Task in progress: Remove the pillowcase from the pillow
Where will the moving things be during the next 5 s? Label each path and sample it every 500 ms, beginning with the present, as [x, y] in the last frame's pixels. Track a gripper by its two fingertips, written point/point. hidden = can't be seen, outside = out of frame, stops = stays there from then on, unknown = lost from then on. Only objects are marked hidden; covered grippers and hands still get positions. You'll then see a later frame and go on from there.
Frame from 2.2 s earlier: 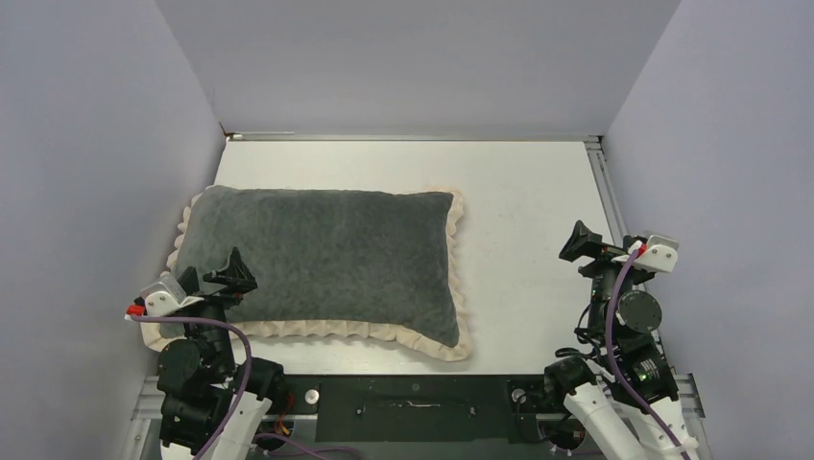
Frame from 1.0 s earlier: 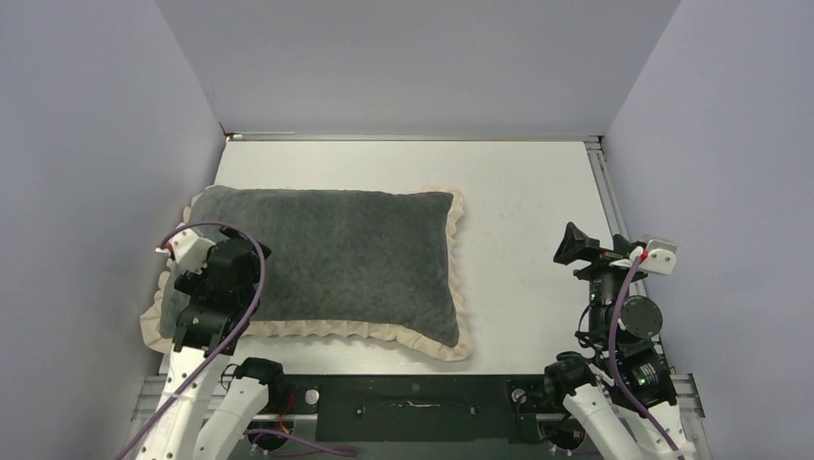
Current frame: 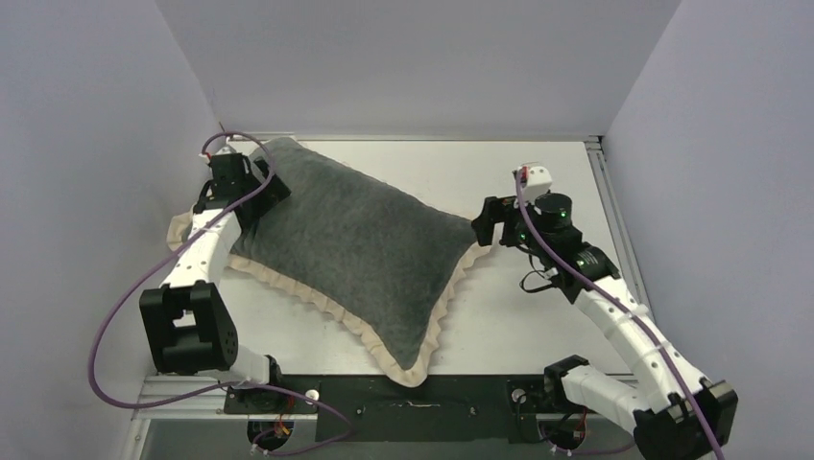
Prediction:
grey and white ruffled pillowcase: [338, 245] [380, 250] [419, 259] [427, 260] [433, 245] [441, 222] [458, 203] [433, 229] [407, 256] stops
robot's left gripper: [261, 213]/[288, 191] [324, 187]/[354, 179] [360, 181]/[390, 182] [305, 207]/[342, 212] [289, 248]/[326, 252] [281, 247]/[319, 250] [277, 247]/[316, 248] [276, 247]/[315, 249] [264, 247]/[305, 245] [259, 248]/[300, 244] [272, 222]/[312, 219]
robot's right gripper: [473, 223]/[506, 217] [436, 215]/[464, 211] [447, 188]/[474, 188] [466, 182]/[484, 191] [443, 199]/[452, 209] [433, 192]/[433, 193] [462, 125]/[462, 125] [413, 171]/[414, 170] [318, 221]/[350, 204] [362, 189]/[396, 175] [399, 215]/[432, 200]

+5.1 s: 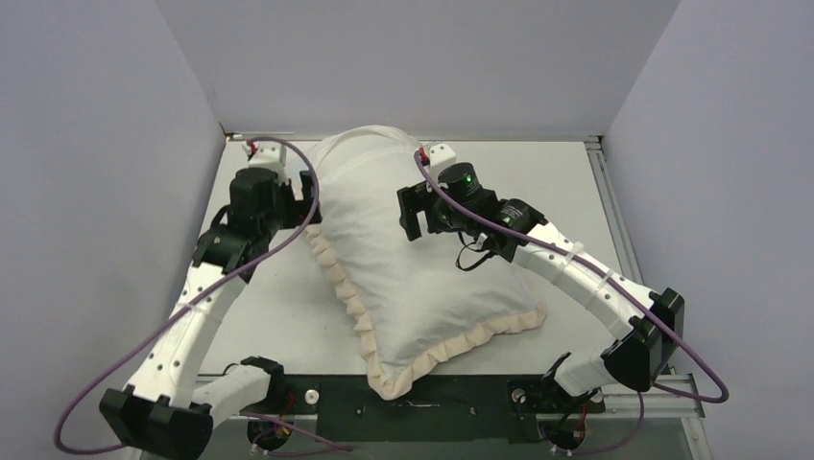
grey and white ruffled pillowcase: [404, 259] [404, 259] [405, 259] [412, 243] [420, 241] [425, 242] [422, 244] stops
robot's left gripper: [276, 206]/[316, 202] [292, 130]/[328, 123] [323, 150]/[353, 145] [319, 186]/[348, 174] [325, 241]/[356, 229] [309, 218]/[345, 208] [299, 197]/[331, 183] [324, 239]/[353, 226] [313, 265]/[345, 256] [301, 250]/[336, 238] [309, 236]/[344, 223]
robot's right gripper: [402, 222]/[435, 206] [406, 271]/[434, 249] [421, 306]/[448, 285] [450, 255]/[481, 251] [465, 207]/[495, 207] [478, 206]/[510, 205] [476, 277]/[503, 274] [467, 257]/[495, 260] [464, 221]/[493, 223] [412, 225]/[445, 208] [371, 240]/[398, 216]

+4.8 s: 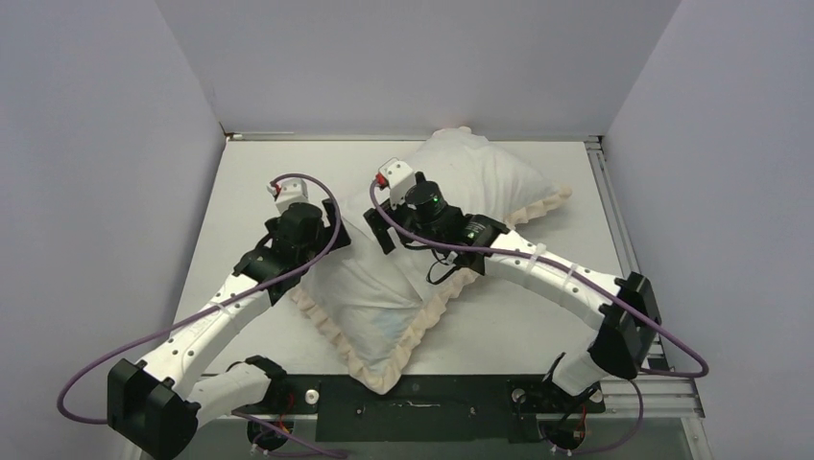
grey and white ruffled pillowcase: [420, 248] [420, 248] [423, 247] [425, 247] [447, 237] [452, 236] [455, 235] [480, 232] [502, 229] stops
robot's left gripper: [308, 239]/[343, 227] [312, 248]/[346, 235] [299, 275]/[323, 261] [319, 278]/[325, 273] [355, 268]/[360, 265] [360, 268]/[365, 266] [351, 270]/[356, 267] [332, 277]/[335, 275] [332, 287]/[334, 285] [339, 275]/[358, 266] [373, 236]/[400, 225]
robot's right gripper: [375, 231]/[404, 207] [378, 241]/[407, 220] [406, 230]/[439, 218] [419, 230]/[452, 219] [377, 249]/[408, 222] [374, 269]/[399, 241] [397, 246]/[399, 245] [447, 231]/[449, 230] [470, 228]/[471, 228] [424, 222]/[455, 206] [441, 229]/[476, 215]

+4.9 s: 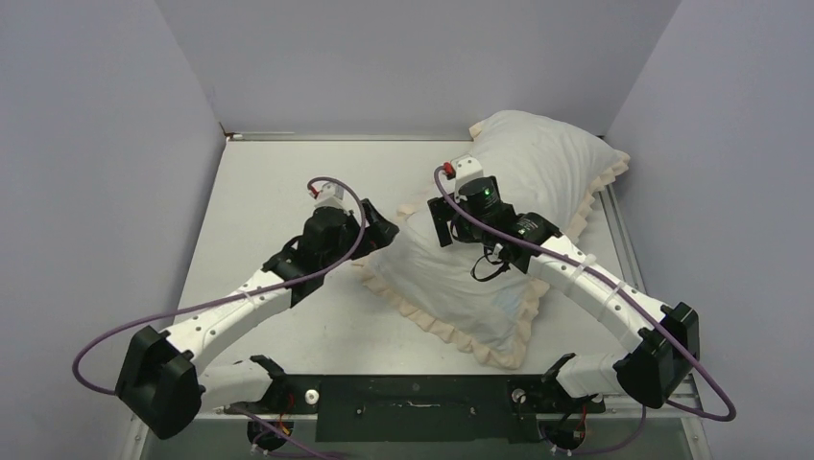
grey and white ruffled pillowcase: [499, 233] [499, 233] [499, 233] [496, 233] [496, 233] [497, 233] [495, 231] [491, 228] [486, 225] [473, 222] [471, 222]
white pillow: hidden hidden hidden hidden hidden [500, 215] [502, 206] [499, 200] [487, 204] [472, 211] [471, 213]
robot's left gripper: [368, 238]/[396, 227] [390, 234]/[419, 224] [391, 270]/[396, 269] [397, 272]/[397, 272] [393, 275]/[393, 275] [393, 272]/[393, 272] [394, 264]/[395, 264] [375, 263]/[375, 263] [359, 246]/[371, 244] [355, 252]/[382, 247] [388, 240]/[418, 237]
robot's right gripper: [441, 227]/[475, 213] [441, 237]/[476, 221] [435, 240]/[470, 224] [404, 256]/[432, 233] [417, 255]/[431, 243] [431, 239]/[433, 238] [460, 233]/[462, 232] [462, 224]/[463, 224] [410, 206]/[411, 205] [398, 200]/[412, 194] [428, 208]/[461, 196]

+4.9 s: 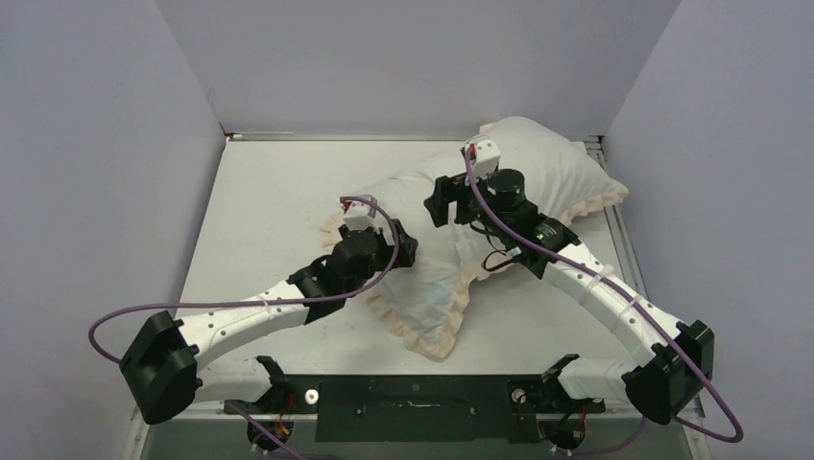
white pillow: [471, 213] [471, 213] [471, 213] [473, 213] [473, 213] [471, 210] [471, 201] [463, 200] [456, 208] [449, 223] [448, 227]
robot's left gripper: [385, 242]/[415, 240] [392, 264]/[421, 261] [391, 291]/[413, 286] [403, 291]/[404, 290] [399, 290]/[399, 290] [387, 279]/[387, 279] [386, 285]/[386, 285] [390, 275]/[394, 275] [362, 267]/[390, 259] [319, 276]/[347, 261] [335, 248]/[370, 240]
robot's right gripper: [426, 203]/[456, 191] [427, 222]/[462, 208] [404, 259]/[434, 239] [410, 270]/[439, 250] [411, 267]/[412, 266] [394, 247]/[396, 246] [394, 197]/[395, 197] [394, 191]/[395, 191] [395, 215]/[396, 214] [391, 256]/[400, 246] [450, 208]/[483, 198]

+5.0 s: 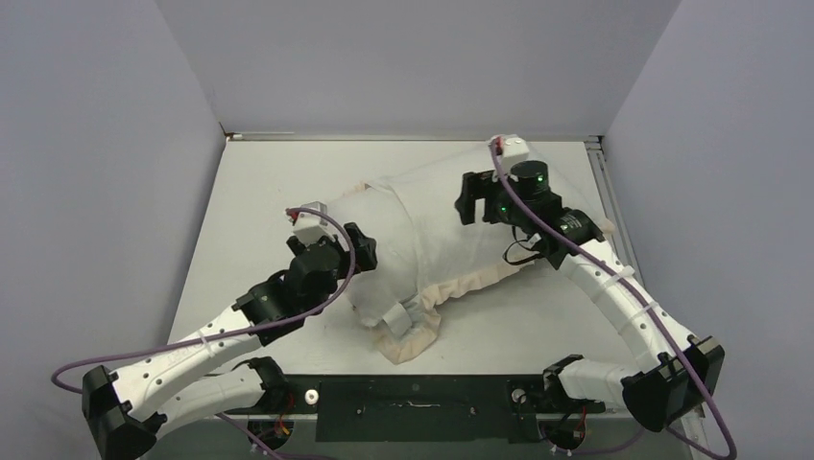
grey and white ruffled pillowcase: [458, 231] [453, 231] [423, 228] [422, 225] [422, 225] [422, 225] [422, 223] [425, 230] [423, 237] stops
white pillow: [448, 227] [444, 227] [415, 225] [415, 224] [415, 224] [415, 224] [413, 224] [410, 233] [408, 241] stops
robot's left gripper: [336, 247]/[372, 240] [347, 242]/[386, 245] [347, 250]/[385, 257] [342, 255]/[381, 263] [358, 273]/[376, 277] [367, 273]/[367, 273] [354, 268]/[354, 268] [343, 271]/[344, 271] [352, 279]/[370, 284] [304, 224]/[337, 220] [318, 248]/[345, 240]
robot's right gripper: [457, 204]/[492, 197] [477, 204]/[508, 209] [440, 199]/[469, 196] [445, 222]/[475, 216] [438, 259]/[466, 253] [438, 275]/[452, 271] [463, 247]/[464, 247] [507, 229]/[507, 229] [504, 213]/[524, 217] [450, 181]/[485, 173] [389, 168]/[420, 153]

